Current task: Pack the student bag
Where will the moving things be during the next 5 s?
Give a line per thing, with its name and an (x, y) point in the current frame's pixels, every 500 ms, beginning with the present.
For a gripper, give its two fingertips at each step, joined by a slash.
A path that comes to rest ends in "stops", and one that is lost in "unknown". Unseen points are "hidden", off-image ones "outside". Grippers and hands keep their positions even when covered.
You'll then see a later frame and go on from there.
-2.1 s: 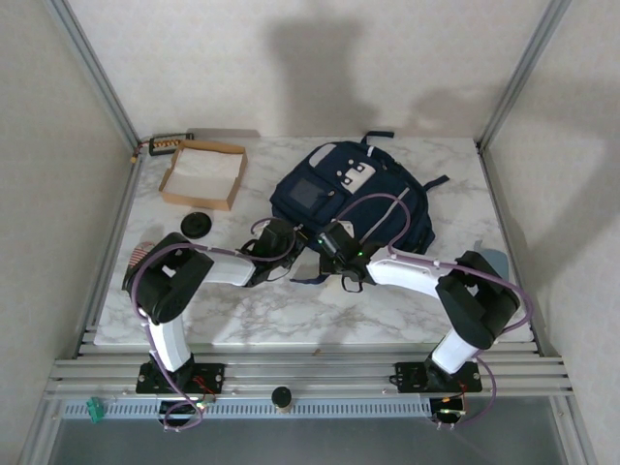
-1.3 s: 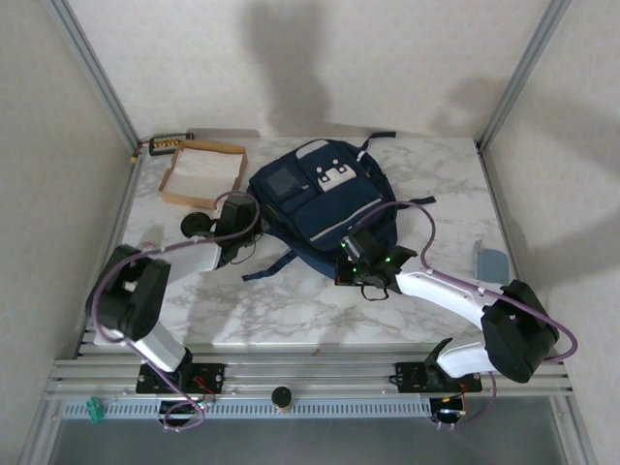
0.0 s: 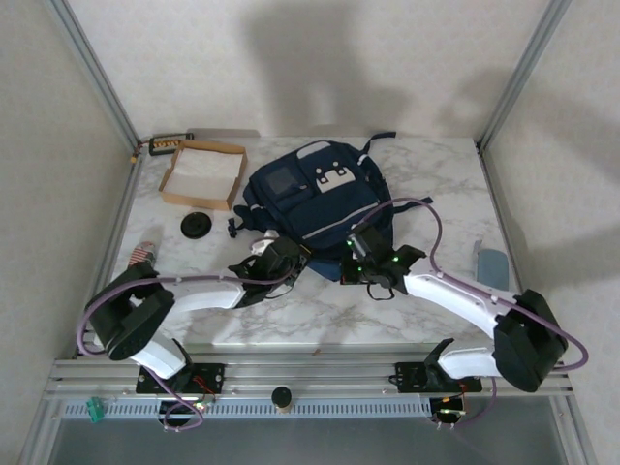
navy blue backpack: (323, 206) (295, 214) (295, 215) (295, 215) (295, 215) (295, 215) (294, 215) (291, 216) stops
open cardboard box: (203, 174) (196, 174) (196, 174) (196, 174) (196, 174) (196, 174) (194, 174) (191, 173) stops
robot's left gripper: (305, 252)/(305, 252) (240, 237)/(241, 237) (241, 258)/(252, 244) (261, 271)/(269, 258) (264, 266)/(268, 260) (265, 264)/(266, 262) (261, 262)/(261, 261) (235, 250)/(235, 249) (267, 264)/(275, 249) (291, 266)/(295, 255) (287, 258)/(287, 258)
robot's right gripper: (346, 271)/(347, 271) (356, 273)/(356, 273) (307, 279)/(312, 277) (288, 279)/(300, 275) (288, 279)/(299, 275) (290, 280)/(296, 278) (299, 273)/(299, 273) (337, 259)/(337, 259) (332, 264)/(332, 263) (331, 266)/(332, 266) (349, 245)/(350, 245)

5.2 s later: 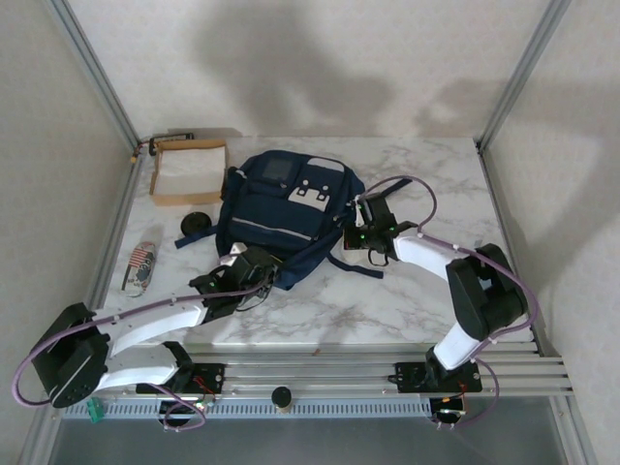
navy blue backpack: (287, 216) (285, 215) (285, 217) (284, 218) (284, 218) (287, 220) (296, 224) stops
robot's left gripper: (276, 263)/(276, 262) (259, 260)/(259, 260) (257, 259)/(267, 250) (277, 244)/(290, 236) (285, 241)/(299, 233) (290, 249)/(301, 244) (293, 224)/(306, 219) (314, 261)/(331, 256) (331, 252)/(347, 247) (332, 253)/(346, 247) (326, 254)/(335, 249)
robot's right gripper: (349, 235)/(350, 235) (347, 239)/(353, 238) (341, 216)/(359, 219) (331, 208)/(347, 215) (331, 204)/(336, 207) (343, 212)/(343, 212) (355, 229)/(355, 230) (353, 223)/(353, 224) stops

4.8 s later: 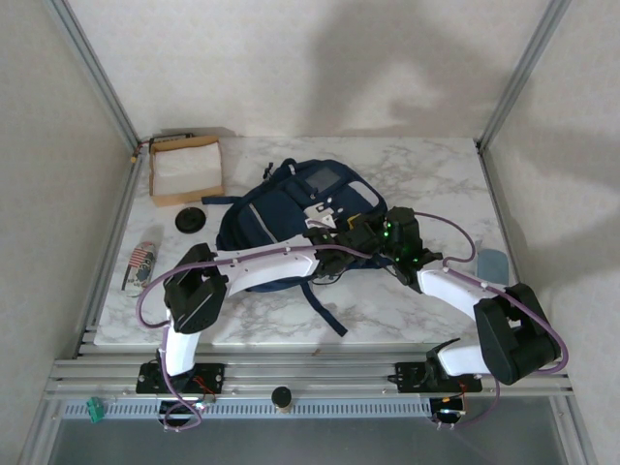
navy blue backpack: (299, 225) (299, 225) (300, 225) (302, 223) (306, 219) (309, 216) stops
robot's left gripper: (328, 254)/(341, 249) (326, 250)/(330, 248) (322, 248)/(324, 247) (311, 258)/(312, 257) (322, 257)/(322, 257) (320, 257)/(326, 255) (318, 255)/(326, 253) (315, 252)/(324, 249) (304, 245)/(322, 239) (320, 246)/(337, 239) (321, 242)/(332, 237)
robot's right gripper: (350, 221)/(350, 222) (348, 220)/(349, 220) (352, 217)/(352, 218) (363, 197)/(363, 197) (366, 187)/(373, 200) (343, 226)/(353, 236) (332, 233)/(343, 244) (330, 229)/(330, 229) (334, 212)/(335, 214) stops

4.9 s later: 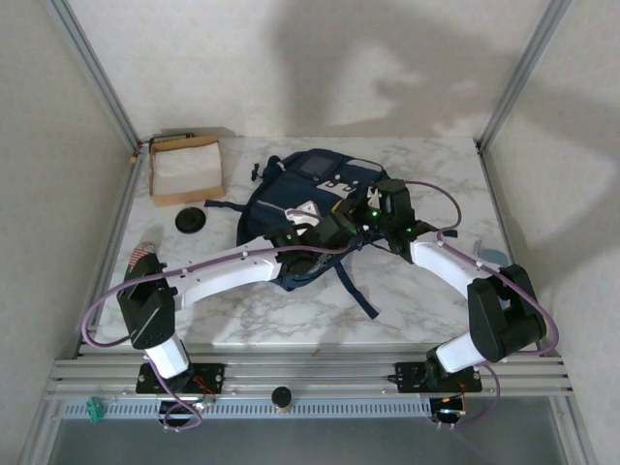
navy blue backpack: (310, 216) (310, 216) (313, 216) (328, 215) (329, 217) (332, 218) (333, 222) (339, 230) stops
robot's left gripper: (320, 242)/(334, 235) (319, 240)/(325, 237) (317, 238)/(317, 238) (285, 236)/(286, 236) (292, 234)/(293, 234) (291, 233)/(291, 233) stops
robot's right gripper: (334, 210)/(334, 211) (334, 210)/(335, 211) (336, 210)/(337, 211) (358, 204)/(358, 206) (341, 221)/(350, 237) (321, 229)/(323, 232) (344, 225)/(345, 227) (383, 228)/(383, 230) (365, 227)/(373, 243) (325, 231)/(335, 250) (321, 229)/(321, 230)

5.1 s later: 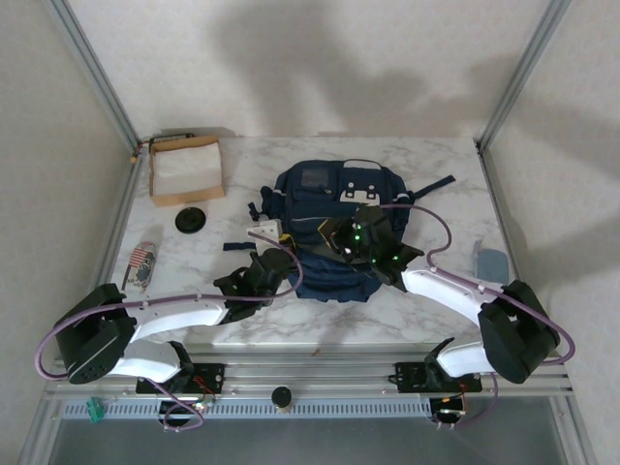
robot's left gripper: (286, 236)/(286, 236) (277, 219)/(277, 219) (265, 197)/(265, 197) (273, 211)/(280, 210) (281, 229)/(296, 231) (294, 232)/(304, 236) (301, 228)/(301, 228) (297, 221)/(297, 221) (286, 229)/(297, 238) (300, 221)/(311, 234) (305, 225)/(313, 236)
robot's right gripper: (321, 229)/(322, 230) (333, 226)/(334, 228) (345, 216)/(346, 218) (342, 216)/(343, 218) (343, 210)/(344, 211) (343, 210)/(343, 212) (344, 211)/(345, 213) (344, 210)/(345, 212) (345, 207)/(346, 208) (350, 206)/(350, 207) (350, 205)/(351, 206)

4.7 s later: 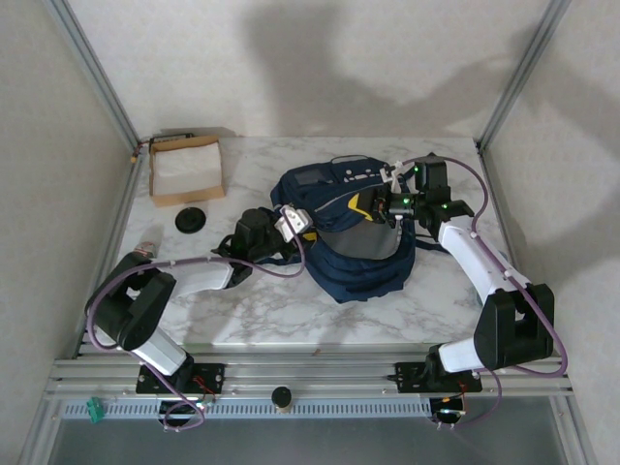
navy blue backpack: (347, 228) (347, 228) (347, 228) (347, 227) (347, 224) (345, 224) (356, 234) stops
robot's left gripper: (305, 221)/(315, 234) (306, 226)/(314, 235) (309, 224)/(313, 229) (308, 223)/(308, 224) (299, 214)/(300, 214) (266, 215)/(279, 217) (246, 223)/(265, 221) (273, 229)/(296, 228) (301, 226)/(325, 229) (335, 236)/(361, 243) (334, 231)/(364, 239)
robot's right gripper: (350, 205)/(351, 207) (350, 205)/(351, 206) (350, 205)/(351, 206) (351, 204)/(351, 205) (346, 200)/(347, 201) (345, 203)/(356, 210) (354, 226)/(373, 233) (367, 262)/(395, 276) (450, 217)/(475, 244) (495, 242)/(516, 272) (484, 253)/(503, 282)

